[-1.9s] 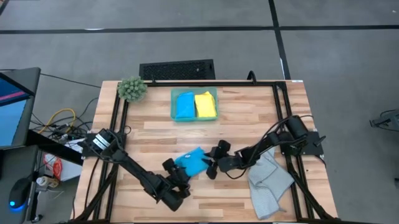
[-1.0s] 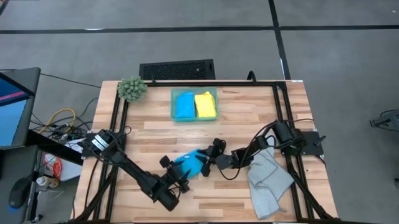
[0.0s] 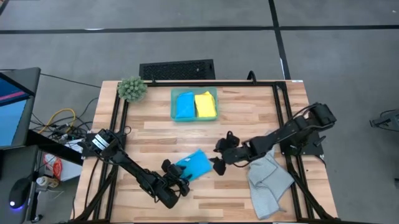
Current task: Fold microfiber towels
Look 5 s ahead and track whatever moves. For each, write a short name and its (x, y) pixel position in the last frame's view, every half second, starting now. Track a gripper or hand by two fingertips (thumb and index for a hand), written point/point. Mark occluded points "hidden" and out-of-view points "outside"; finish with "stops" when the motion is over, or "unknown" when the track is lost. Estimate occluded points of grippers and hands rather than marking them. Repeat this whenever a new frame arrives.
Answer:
blue microfiber towel: (194, 166) (193, 166) (193, 167) (203, 153) (208, 128) (208, 114) (208, 111) (208, 108) (207, 104) stops
human hand: outside outside outside outside outside outside outside (221, 223)/(218, 218) (218, 222)/(215, 215) (216, 221)/(214, 210) (220, 223)/(218, 213)
robot's left gripper: (186, 168)/(191, 175) (186, 168)/(191, 175) (186, 168)/(191, 175) (189, 174)/(193, 182) (187, 174)/(192, 182) (185, 175)/(190, 184) (179, 171)/(184, 180) (177, 168)/(182, 176) (177, 166)/(182, 175) stops
robot's right gripper: (209, 158)/(214, 149) (199, 166)/(203, 159) (199, 165)/(201, 162) (208, 150)/(208, 150) (212, 123)/(211, 122) (209, 108)/(208, 107) (210, 101)/(209, 100) (207, 103)/(207, 102) (204, 100)/(203, 98) (204, 97)/(201, 92) (204, 98)/(201, 89)

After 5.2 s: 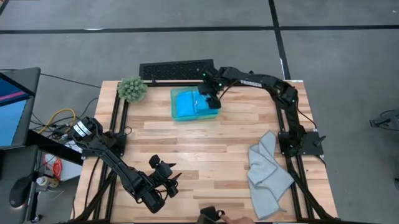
gray microfiber towel: (267, 177) (267, 177) (267, 177) (267, 177) (267, 177) (266, 177) (257, 173) (234, 166) (225, 167) (229, 165) (228, 165)
human hand: (222, 223)/(220, 215) (227, 223)/(224, 217) (233, 223)/(230, 219) outside outside outside outside outside outside outside outside
robot's left gripper: (176, 164)/(182, 173) (176, 164)/(182, 173) (181, 165)/(186, 174) (193, 168)/(197, 178) (194, 168)/(199, 177) (196, 165)/(200, 175) (196, 165)/(200, 174) (196, 167)/(200, 177) (202, 176)/(205, 186) (217, 188)/(218, 198) (220, 179)/(221, 188)
robot's right gripper: (205, 101)/(204, 93) (207, 104)/(205, 95) (229, 104)/(230, 96) (263, 147)/(267, 138) (270, 180)/(272, 171) (271, 200)/(276, 192) (259, 191)/(259, 190) (215, 172)/(215, 170) (232, 168)/(232, 160) (234, 172)/(233, 164) (235, 169)/(235, 161)

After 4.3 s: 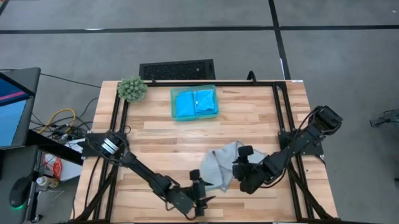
gray microfiber towel: (229, 165) (228, 165) (228, 165) (228, 165) (224, 169) (218, 177) stops
robot's left gripper: (213, 185)/(215, 196) (219, 184)/(220, 193) (220, 179)/(221, 187) (220, 181)/(220, 186) (217, 186)/(217, 187) (208, 184)/(208, 184) (196, 184)/(196, 184) stops
robot's right gripper: (233, 171)/(233, 162) (235, 170)/(234, 162) (235, 171)/(234, 163) (231, 170)/(230, 164) (228, 171)/(228, 170) (225, 171)/(225, 169) (221, 171)/(221, 168) (217, 168)/(216, 164) (219, 167)/(219, 165) (217, 174)/(215, 165) (216, 170)/(214, 162)

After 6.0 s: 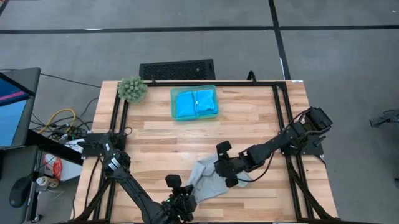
gray microfiber towel: (215, 178) (216, 179) (221, 167) (219, 155) (214, 144) (210, 132) (208, 138) (208, 149) (207, 159) stops
robot's left gripper: (192, 185)/(192, 185) (192, 185)/(192, 185) (192, 181)/(192, 181) (189, 143)/(189, 143) (182, 93)/(182, 93) (184, 118)/(185, 118) (169, 166)/(169, 166) (172, 161)/(172, 162) (173, 144)/(174, 144) (176, 144)/(176, 144) (174, 142)/(176, 146)
robot's right gripper: (216, 168)/(214, 163) (213, 168)/(213, 168) (234, 134)/(234, 134) (255, 108)/(255, 108) (257, 92)/(257, 92) (250, 112)/(250, 112) (245, 171)/(245, 171) (238, 169)/(238, 169) (241, 150)/(241, 150) (242, 149)/(243, 147) (240, 150)/(245, 145)

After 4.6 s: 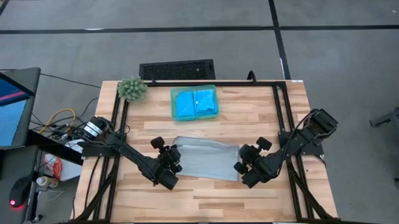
robot's left gripper: (175, 144)/(176, 145) (174, 139)/(177, 145) (174, 163)/(177, 171) (177, 208)/(175, 218) (177, 179)/(177, 188) (174, 174)/(174, 182) (171, 169)/(172, 177) stops
robot's right gripper: (242, 149)/(244, 147) (240, 151)/(245, 145) (237, 179)/(239, 171) (234, 189)/(235, 181) (232, 180)/(234, 173) (232, 178)/(233, 171) (233, 178)/(234, 171) (232, 179)/(234, 172) (233, 181)/(234, 175) stops

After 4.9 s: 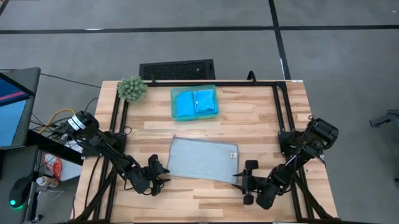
robot's left gripper: (170, 172)/(171, 180) (169, 171)/(170, 178) (169, 172)/(169, 172) (170, 179)/(170, 180) (169, 172)/(169, 183) (171, 177)/(171, 182) (171, 181)/(171, 181) (172, 170)/(172, 170) (174, 159)/(174, 159) (176, 152)/(176, 152) (177, 148)/(177, 148)
robot's right gripper: (232, 184)/(233, 175) (230, 184)/(231, 174) (232, 181)/(232, 179) (231, 181)/(231, 180) (231, 181)/(231, 180) (231, 181)/(231, 180) (232, 182)/(232, 182) (230, 169)/(230, 168) (233, 158)/(233, 158) (233, 154)/(234, 153) (234, 152)/(234, 151)

